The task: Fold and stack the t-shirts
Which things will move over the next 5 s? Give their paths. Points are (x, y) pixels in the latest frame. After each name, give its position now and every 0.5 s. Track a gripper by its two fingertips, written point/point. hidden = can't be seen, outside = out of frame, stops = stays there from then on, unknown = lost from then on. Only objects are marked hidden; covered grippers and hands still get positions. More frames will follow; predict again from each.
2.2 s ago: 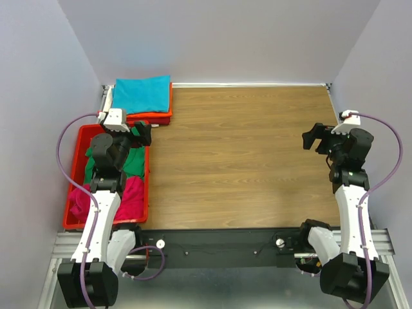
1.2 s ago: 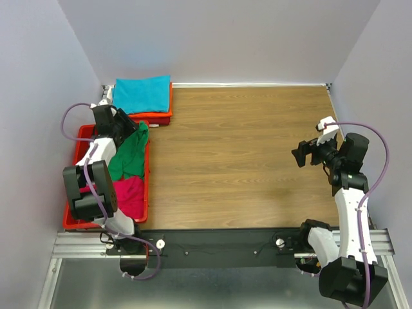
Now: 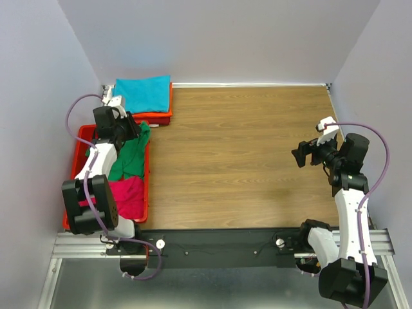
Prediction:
green t-shirt: (118, 157) (119, 155) (124, 146) (177, 136) (232, 139) (250, 171) stops
robot's left gripper: (136, 128)/(140, 128) (142, 131)/(143, 131) (131, 114)/(131, 114) (158, 75)/(158, 75) (236, 93)/(236, 93) (228, 121)/(236, 126) (220, 145)/(227, 152) (227, 187)/(232, 195) (230, 194)/(235, 201) (227, 190)/(227, 190) (230, 180)/(230, 180)
robot's right gripper: (293, 150)/(313, 141) (293, 150)/(313, 141) (293, 150)/(313, 142) (293, 150)/(313, 142) (293, 151)/(313, 142) (292, 152)/(312, 143) (277, 171)/(288, 158) (269, 191)/(273, 174) (264, 189)/(268, 176) (266, 179)/(266, 179) (268, 170)/(272, 163)

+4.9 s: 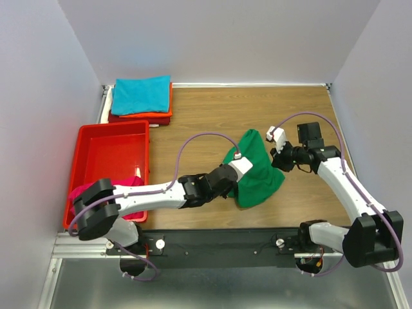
green t-shirt: (252, 171) (252, 171) (252, 165) (277, 147) (283, 137) (270, 136) (256, 140) (252, 136) (247, 142) stops
robot's left gripper: (230, 181)/(230, 181) (231, 182)/(231, 182) (228, 174)/(228, 174) (217, 139)/(217, 139) (203, 147)/(203, 147) (173, 132)/(173, 132) (149, 125)/(149, 125) (146, 119)/(146, 119) (180, 86)/(188, 87) (184, 88)/(198, 96) (238, 168)/(239, 183)
robot's right gripper: (271, 165)/(273, 163) (263, 188)/(266, 181) (275, 158)/(275, 158) (332, 90)/(332, 90) (350, 79)/(350, 79) (354, 86)/(354, 86) (371, 101)/(371, 101) (355, 104)/(355, 104) (320, 124)/(331, 123) (289, 147)/(303, 134) (281, 173)/(287, 162)

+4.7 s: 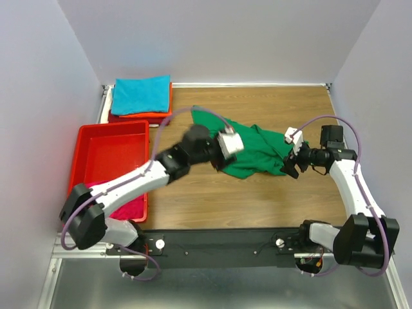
green t-shirt: (246, 144) (246, 144) (246, 144) (241, 147) (233, 167) (232, 171) (233, 167) (237, 163) (245, 160) stops
robot's left gripper: (229, 141)/(235, 156) (242, 172)/(243, 185) (237, 166)/(239, 179) (202, 133)/(214, 148) (193, 140)/(209, 158) (228, 177)/(232, 198) (238, 199)/(240, 220) (233, 195)/(236, 216) (236, 195)/(237, 215) (242, 186)/(244, 202) (241, 191)/(242, 199)
robot's right gripper: (280, 169)/(288, 154) (282, 173)/(290, 164) (276, 176)/(283, 168) (267, 183)/(267, 183) (239, 201)/(236, 189) (262, 206)/(264, 193) (262, 194)/(262, 194) (297, 144)/(298, 143) (297, 149)/(313, 138) (286, 169)/(297, 162) (285, 169)/(295, 164)

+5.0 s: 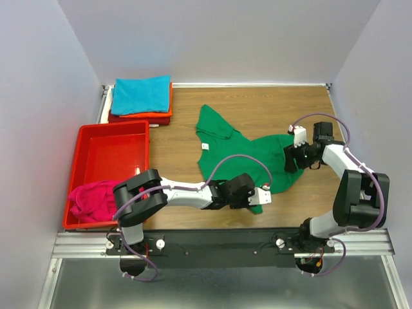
green t-shirt: (245, 160) (249, 164) (252, 170) stops
robot's left gripper: (242, 191)/(243, 200) (240, 189)/(240, 189) (240, 197)/(241, 205) (212, 132)/(218, 137) (199, 135)/(204, 136) (205, 137)/(208, 137) (217, 118)/(217, 118) (239, 96)/(243, 96) (209, 124)/(216, 126) (227, 157)/(233, 160) (213, 171)/(218, 173)
robot's right gripper: (285, 169)/(296, 164) (298, 161)/(298, 161) (301, 179)/(314, 172) (281, 161)/(291, 155) (277, 157)/(287, 151) (277, 157)/(286, 152) (277, 157)/(286, 151) (279, 158)/(289, 153) (286, 156)/(298, 152) (282, 161)/(289, 159) (320, 151)/(320, 151)

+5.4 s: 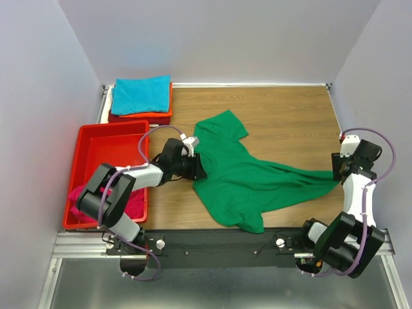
green t-shirt: (250, 176) (250, 176) (250, 176) (250, 176) (256, 169) (260, 165) (252, 166) (248, 167) stops
robot's left gripper: (201, 174)/(207, 175) (205, 140)/(212, 144) (214, 168)/(220, 172) (216, 178)/(222, 181) (215, 180)/(219, 182) (215, 179)/(219, 180) (199, 181)/(201, 182) (195, 154)/(200, 156) (185, 141)/(198, 147) stops
robot's right gripper: (338, 174)/(353, 173) (315, 166)/(329, 163) (285, 165)/(293, 158) (278, 167)/(281, 164) (306, 139)/(306, 139) (326, 151)/(328, 151) (330, 159)/(335, 159) (308, 138)/(319, 138) (303, 127)/(313, 128) (306, 125)/(312, 125) (304, 126)/(310, 126)

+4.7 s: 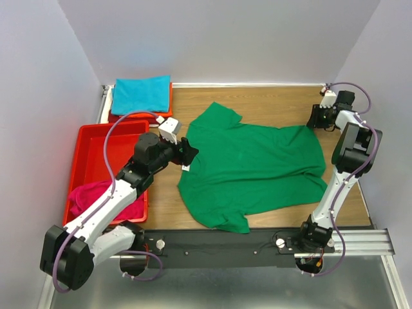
robot's left gripper: (185, 143)/(198, 149) (186, 144)/(198, 150) (191, 122)/(203, 127) (203, 99)/(212, 103) (206, 101)/(214, 104) (202, 111)/(208, 113) (197, 129)/(197, 130) (188, 134)/(192, 135) (185, 122)/(189, 122) (187, 124)/(191, 124) (189, 124)/(192, 125)
robot's right gripper: (306, 126)/(312, 126) (305, 127)/(309, 127) (307, 131)/(307, 131) (306, 138)/(306, 138) stops

